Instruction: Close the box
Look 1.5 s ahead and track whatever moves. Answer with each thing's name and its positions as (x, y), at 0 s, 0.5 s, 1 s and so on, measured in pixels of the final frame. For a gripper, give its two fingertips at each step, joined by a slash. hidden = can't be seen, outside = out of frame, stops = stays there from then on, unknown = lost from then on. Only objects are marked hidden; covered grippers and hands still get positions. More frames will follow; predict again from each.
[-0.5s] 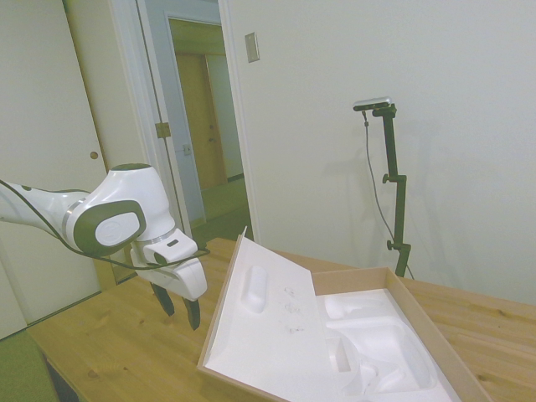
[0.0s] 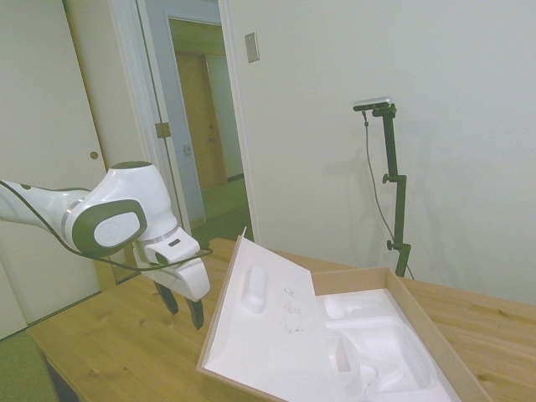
cardboard box: (332, 337) (348, 328) (380, 329) (397, 342)
gripper: (199, 326)/(176, 313) (247, 289)/(223, 270) (320, 253)/(289, 229) (270, 276)/(243, 259)

